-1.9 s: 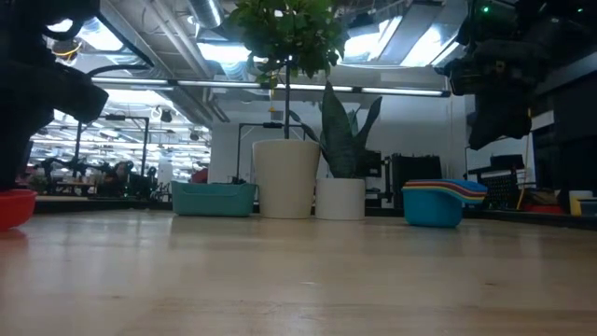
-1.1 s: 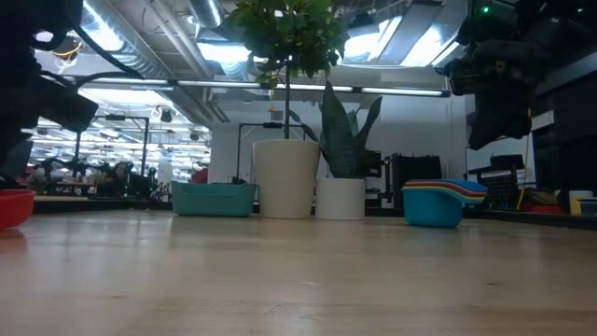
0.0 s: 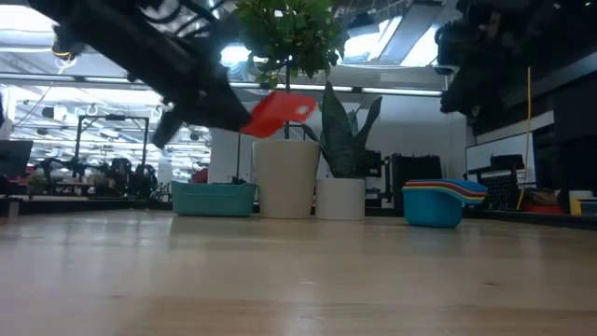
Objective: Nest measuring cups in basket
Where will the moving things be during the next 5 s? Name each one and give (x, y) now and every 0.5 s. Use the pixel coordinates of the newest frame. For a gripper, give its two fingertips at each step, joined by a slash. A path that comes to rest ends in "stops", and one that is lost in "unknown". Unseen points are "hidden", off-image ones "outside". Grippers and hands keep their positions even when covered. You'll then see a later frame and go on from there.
red measuring cup: (275, 113) (317, 110) (359, 108) (385, 103) (387, 97) (387, 96) (387, 97) (390, 101) (405, 110) (433, 126) (442, 154)
robot's left gripper: (253, 129)/(254, 128) (324, 135)/(325, 135) (362, 92)/(362, 92) (353, 108)/(354, 107) (355, 105)/(355, 104) (355, 104)/(355, 104) (356, 105)/(357, 104) (354, 106)/(359, 103) stops
robot's right gripper: (444, 117)/(443, 123) (438, 86)/(437, 95) (434, 105)/(432, 112) (432, 92)/(430, 101) (420, 104)/(419, 112) (413, 111)/(412, 118) (413, 115)/(413, 116) (413, 121)/(413, 122) (427, 125)/(427, 125) (465, 137)/(465, 137) (469, 166)/(469, 166)

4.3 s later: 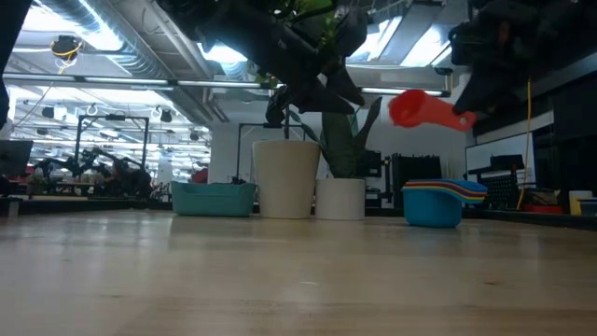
red measuring cup: (427, 110) (441, 150) (444, 160) (445, 166) (446, 172) (441, 183) (437, 189) stops
robot's right gripper: (455, 124)/(455, 124) (470, 162)/(470, 162) (471, 169)/(471, 170) (477, 175)/(477, 176) (476, 173)/(477, 179) (474, 164)/(475, 170) (498, 150)/(497, 158) (588, 142)/(582, 153) outside/(587, 171) outside (584, 198)/(564, 199)

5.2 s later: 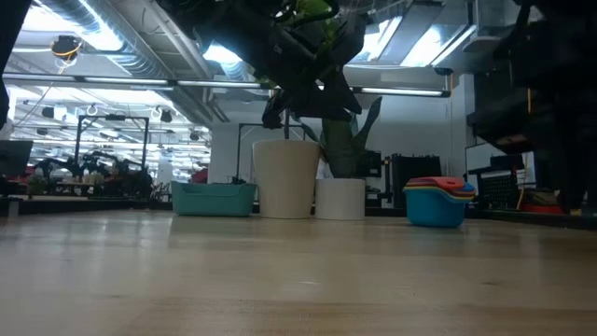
green measuring cup: hidden hidden hidden hidden hidden hidden hidden (580, 192) (516, 178) (479, 164) (437, 145)
robot's right gripper: (591, 224)/(570, 223) outside/(591, 236) outside outside outside outside outside (561, 203)/(558, 203) (465, 167)/(463, 167) (457, 175)/(455, 175) (418, 149)/(417, 149)

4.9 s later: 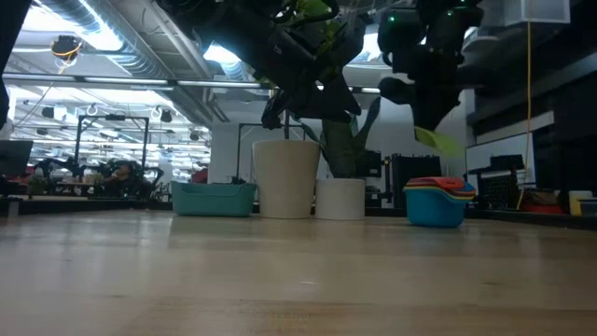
green measuring cup: (437, 143) (437, 154) (437, 155) (439, 161) (440, 169) (440, 169) (440, 172) (440, 179) stops
robot's right gripper: (424, 150)/(422, 150) (425, 162)/(422, 162) (424, 159)/(421, 159) (426, 174)/(423, 174) (426, 176)/(424, 177) (426, 176)/(424, 177) (426, 176)/(423, 176) (429, 176)/(420, 177) (459, 143)/(449, 146) (496, 128)/(488, 131) (510, 176)/(505, 174)

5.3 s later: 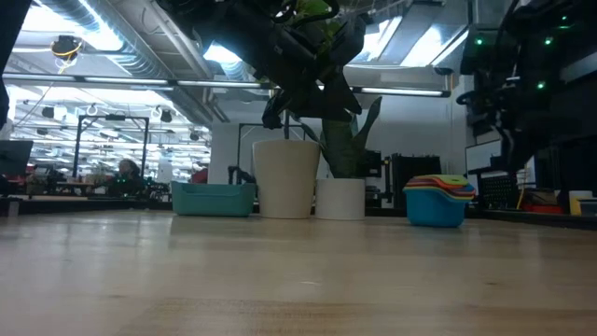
red measuring cup: (437, 189) (437, 189) (437, 189) (433, 188) (420, 187) (396, 187) (371, 186) (346, 185) (315, 184) (309, 184) (309, 184)
green measuring cup: (440, 183) (440, 183) (440, 183) (437, 183) (425, 182) (402, 181) (380, 179) (355, 178) (323, 177) (316, 176) (316, 176)
blue measuring cup with nested cups: (437, 203) (437, 203) (437, 203) (433, 203) (418, 202) (393, 202) (368, 201) (343, 201) (313, 200) (306, 200) (306, 200)
robot's left gripper: (352, 118)/(360, 112) (352, 117)/(360, 112) (352, 113)/(359, 108) (341, 86)/(349, 81) (331, 86)/(338, 81) (326, 94)/(333, 90) (324, 97)/(331, 93) (324, 97)/(331, 92) (324, 96)/(331, 92) (314, 58)/(321, 53) (232, 12)/(237, 5)
robot's right gripper: (512, 184)/(508, 181) (506, 193)/(500, 189) (498, 213)/(493, 210) (464, 223)/(460, 222) (438, 235)/(434, 233) (408, 224)/(405, 223) (389, 214)/(387, 214) (366, 235)/(365, 235) (336, 208)/(335, 210) (358, 208)/(356, 209) (396, 147)/(394, 149)

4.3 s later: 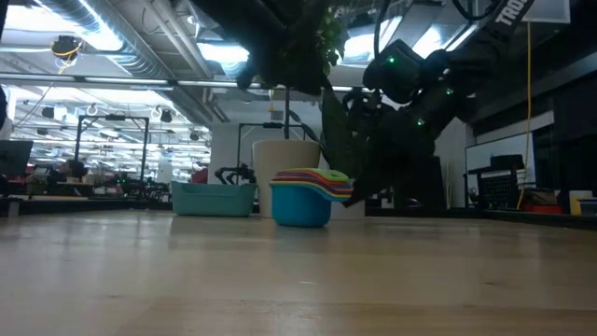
robot's left gripper: (323, 93)/(330, 89) (273, 4)/outside (203, 96)/(209, 88) (188, 146)/(194, 140) (186, 152)/(200, 141) (185, 155)/(204, 140) (182, 167)/(211, 145) (187, 161)/(219, 130) (243, 176)/(273, 129) (273, 206)/(300, 156) (284, 201)/(311, 154)
robot's right gripper: (340, 210)/(339, 212) (381, 174)/(379, 175) (409, 131)/(406, 133) (415, 143)/(412, 145) (415, 143)/(412, 145) (415, 143)/(412, 145) (415, 143)/(412, 145) (415, 143)/(412, 145) (412, 146)/(409, 148) (377, 177)/(376, 178) (350, 207)/(348, 208)

